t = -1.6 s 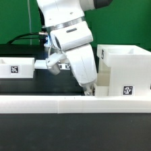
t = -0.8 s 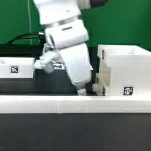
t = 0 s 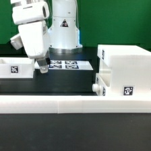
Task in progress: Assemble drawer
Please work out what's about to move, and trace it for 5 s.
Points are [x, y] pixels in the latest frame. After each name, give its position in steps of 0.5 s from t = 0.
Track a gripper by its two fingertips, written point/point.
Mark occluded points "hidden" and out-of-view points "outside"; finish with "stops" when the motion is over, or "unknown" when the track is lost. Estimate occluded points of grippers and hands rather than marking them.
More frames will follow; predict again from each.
white drawer tray with knob: [15, 67] [15, 67] [15, 67] [15, 67] [15, 67] [15, 67] [15, 67] [15, 67] [15, 67] [15, 68] [19, 68]
gripper: [44, 70]/[46, 65] [43, 72]/[49, 65] [23, 67]/[39, 61] [17, 63]/[37, 58] [15, 59]/[38, 55] [16, 58]/[39, 55] [17, 61]/[39, 58] [20, 67]/[41, 65] [21, 70]/[42, 68] [28, 70]/[36, 69] [33, 69]/[34, 69]

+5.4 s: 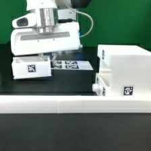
white drawer tray with knob: [32, 67] [35, 64] [41, 64] [48, 65] [56, 65] [64, 65] [71, 65] [69, 67] [71, 69] [76, 69] [81, 70]
gripper: [48, 67]/[49, 67] [51, 62]/[53, 62] [51, 64]/[52, 63] [51, 63]/[52, 63] [53, 63]/[53, 63] [55, 63]/[55, 63] [60, 64]/[60, 63] [57, 66]/[57, 65] [59, 67]/[59, 67] [67, 67]/[66, 67] [70, 68]/[70, 67]

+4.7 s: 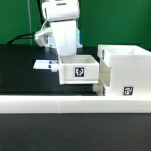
white drawer tray with knob: [78, 69] [84, 70] [86, 71] [87, 72] [90, 73] [93, 72] [94, 72] stops
gripper: [67, 68]/[67, 67] [73, 69]/[73, 69] [73, 70]/[73, 69] [75, 70]/[75, 70] [75, 70]/[75, 70] [80, 70]/[80, 70] [81, 70]/[81, 70] [82, 73]/[80, 68] [83, 64]/[79, 58] [72, 53]/[70, 47] [65, 60]/[62, 53]

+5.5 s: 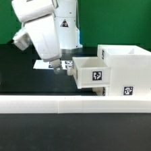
white drawer tray with knob: [95, 72] [97, 72] [98, 72] [102, 72] [108, 72] [114, 72] [117, 72] [118, 72] [118, 72] [119, 72] [121, 72]
gripper: [58, 70]/[56, 62] [73, 78]/[67, 68] [76, 78]/[69, 69] [78, 79]/[71, 69] [76, 80]/[71, 70] [94, 80]/[88, 71] [93, 81]/[86, 73] [95, 80]/[88, 71] [95, 80]/[89, 71] [96, 78]/[88, 70] [102, 79]/[95, 70]

